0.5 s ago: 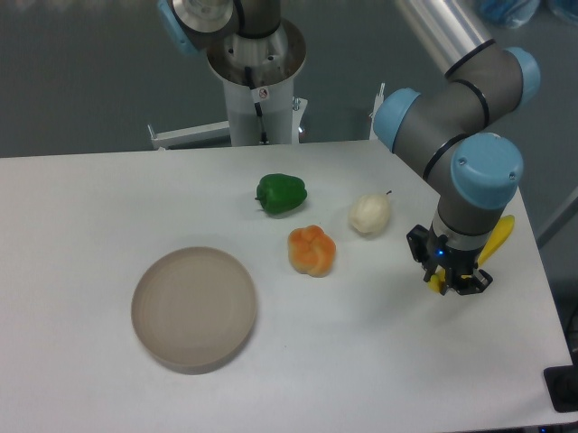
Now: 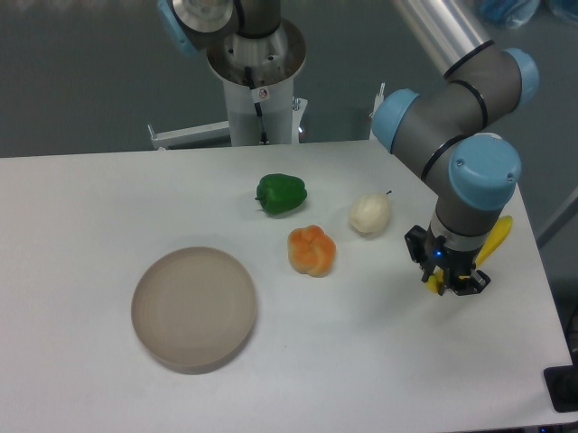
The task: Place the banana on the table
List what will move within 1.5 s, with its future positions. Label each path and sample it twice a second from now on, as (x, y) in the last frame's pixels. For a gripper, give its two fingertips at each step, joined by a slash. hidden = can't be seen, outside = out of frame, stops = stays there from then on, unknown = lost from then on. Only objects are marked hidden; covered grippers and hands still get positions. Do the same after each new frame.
yellow banana: (473, 257) (445, 276) (403, 302) (391, 308)
gripper: (438, 287)/(433, 282) (415, 303)/(409, 298) (370, 335)/(360, 326) (364, 350)/(325, 315)

